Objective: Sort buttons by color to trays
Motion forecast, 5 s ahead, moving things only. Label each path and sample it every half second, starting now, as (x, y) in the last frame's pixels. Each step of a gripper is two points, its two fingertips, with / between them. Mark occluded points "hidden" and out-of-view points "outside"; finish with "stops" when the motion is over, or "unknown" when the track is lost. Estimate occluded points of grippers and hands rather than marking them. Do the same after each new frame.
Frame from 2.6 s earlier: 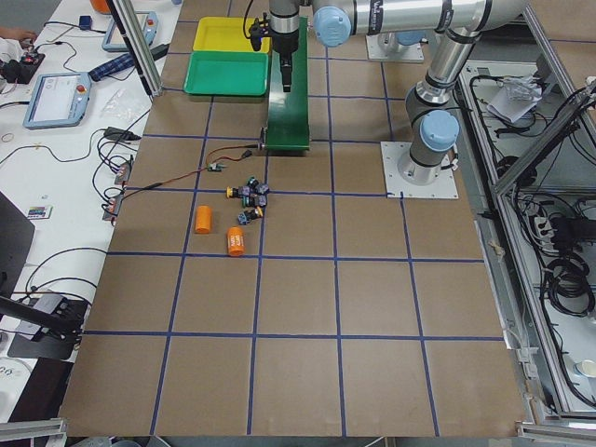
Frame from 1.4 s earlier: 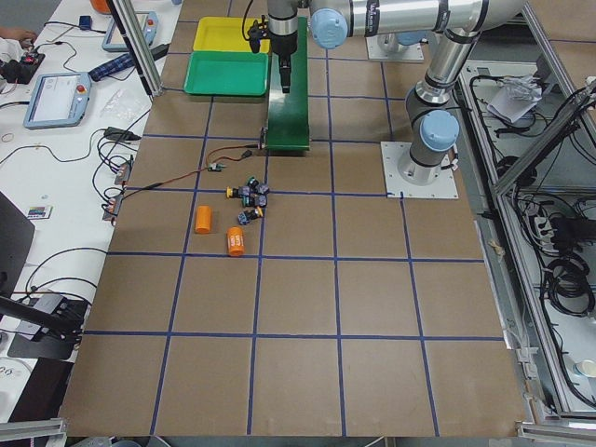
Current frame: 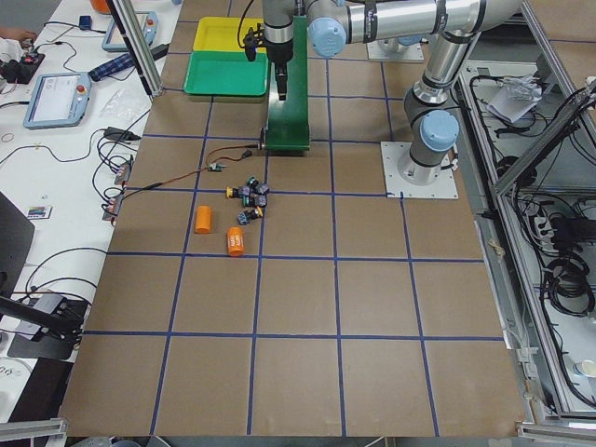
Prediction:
robot's left gripper: (282, 100)/(281, 82) (270, 122)/(266, 103) (248, 159)/(244, 138) (224, 187)/(224, 165) (205, 204)/(206, 182) (200, 216)/(203, 193) (193, 220)/(198, 198) (197, 222)/(203, 200) (195, 226)/(202, 203) (195, 231)/(202, 209) (195, 231)/(201, 209)

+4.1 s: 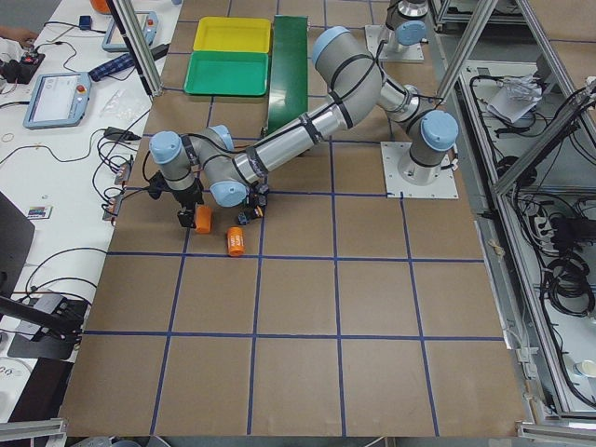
plain orange cylinder: (203, 220) (203, 221) (202, 223) (202, 224) (203, 224) (203, 224) (205, 222) (209, 213) (225, 173) (242, 141) (259, 135)
robot's left gripper: (195, 227)/(201, 205) (196, 233)/(202, 211) (194, 230)/(200, 207) (195, 232)/(201, 208) (196, 234)/(201, 211) (196, 234)/(202, 211) (200, 235)/(206, 212) (203, 229)/(208, 207) (210, 182)/(215, 161) (245, 149)/(247, 128) (263, 142)/(264, 124)

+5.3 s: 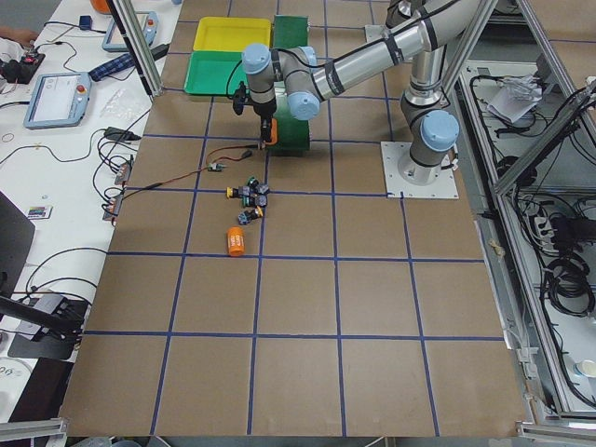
plain orange cylinder: (271, 131) (277, 129) (282, 127) (282, 126) (282, 125) hidden hidden (284, 113) (284, 110) (284, 107) (284, 103)
robot's left gripper: (269, 141)/(271, 123) (279, 136)/(282, 118) (280, 138)/(284, 120) (282, 138)/(285, 119) (282, 133)/(286, 114) (259, 141)/(263, 121) (242, 195)/(242, 173) (233, 228)/(232, 204) (229, 238)/(228, 215) (231, 245)/(231, 222) (233, 249)/(233, 225)
robot's right gripper: outside outside outside outside outside outside outside (278, 20)/(270, 12) (292, 34)/(278, 28) (300, 37)/(282, 33) (302, 26)/(283, 23)

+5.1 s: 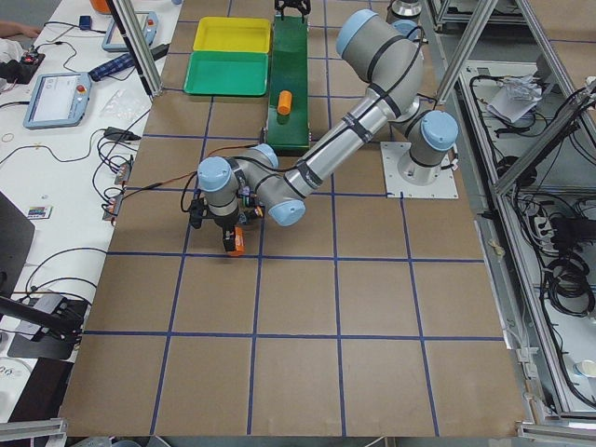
plain orange cylinder: (284, 102) (285, 99) (285, 95) (285, 91) (285, 88) (286, 86) hidden hidden hidden hidden hidden
orange cylinder with white print: (236, 241) (236, 241) (236, 241) (236, 241) (235, 229) (240, 199) (257, 164) (271, 134) (277, 131) (279, 130) (281, 128)
robot's left gripper: (233, 249)/(233, 226) (234, 250)/(234, 227) (234, 251)/(234, 227) (235, 252)/(235, 229) (233, 247)/(234, 225) (233, 201)/(236, 180) (249, 152)/(251, 132) (271, 141)/(272, 123) (276, 140)/(278, 122) (280, 139)/(281, 121) (281, 137)/(283, 118)

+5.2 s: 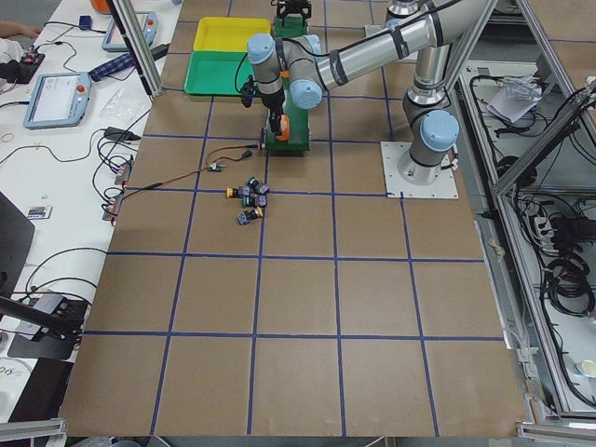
plain orange cylinder: hidden hidden hidden hidden (287, 54) (287, 51) (287, 48) (287, 44) (287, 41) (288, 38) (288, 35)
orange cylinder with white print: (282, 128) (282, 123) (282, 119) (282, 115) (282, 111) (283, 108) (284, 104) (287, 101) hidden hidden hidden
yellow-capped push button: (250, 215) (250, 215) (250, 215) (250, 215) (250, 215) (250, 215) (248, 212) (246, 197) (258, 171) (270, 144) (278, 131)
robot's left gripper: (280, 135)/(281, 116) (256, 140)/(256, 119) (240, 186)/(238, 165) (239, 218)/(237, 203) (242, 224)/(240, 208) (243, 225)/(241, 209) (243, 223)/(242, 213) (236, 201)/(236, 191) (241, 149)/(243, 140) (260, 132)/(263, 124) (271, 136)/(274, 128)
robot's right gripper: (302, 28)/(283, 28) (301, 28)/(283, 28) (302, 32)/(283, 31) (303, 39)/(284, 38) (303, 43)/(284, 42) (299, 44)/(280, 43) (299, 44)/(280, 43) (299, 44)/(279, 42) (297, 38)/(278, 36) (297, 28)/(278, 26) (297, 26)/(278, 24)

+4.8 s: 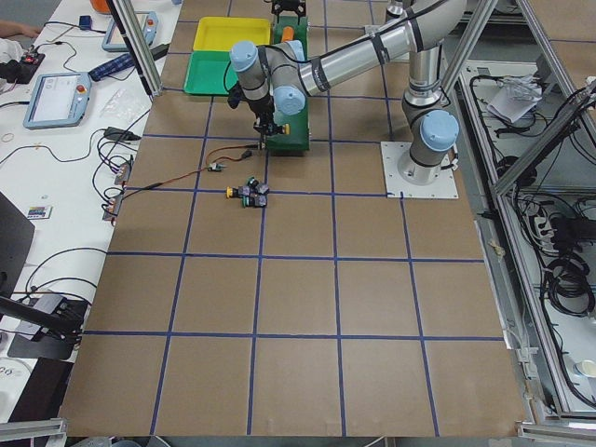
plain orange cylinder: (288, 36) (288, 34) (288, 32) (288, 29) (288, 26) (288, 24) (288, 21) (288, 19) (288, 17) stops
yellow-capped push button: (277, 129) (280, 133) (282, 132) (282, 128) (282, 124) (283, 120) (283, 116) (283, 113) (283, 109) (284, 106) (284, 102)
robot's left gripper: (268, 135)/(272, 126) (273, 137)/(276, 129) (267, 137)/(273, 119) (247, 151)/(253, 132) (243, 194)/(250, 172) (246, 208)/(252, 185) (249, 211)/(254, 188) (250, 211)/(255, 189) (251, 210)/(255, 191) stops
robot's right gripper: (297, 26)/(278, 24) (297, 30)/(278, 28) (298, 37)/(279, 35) (297, 33)/(278, 32) (298, 26)/(279, 25) (299, 30)/(280, 29) (298, 28)/(279, 27) (298, 24)/(280, 23) (298, 28)/(280, 27) (298, 36)/(279, 36) (297, 32)/(279, 31)

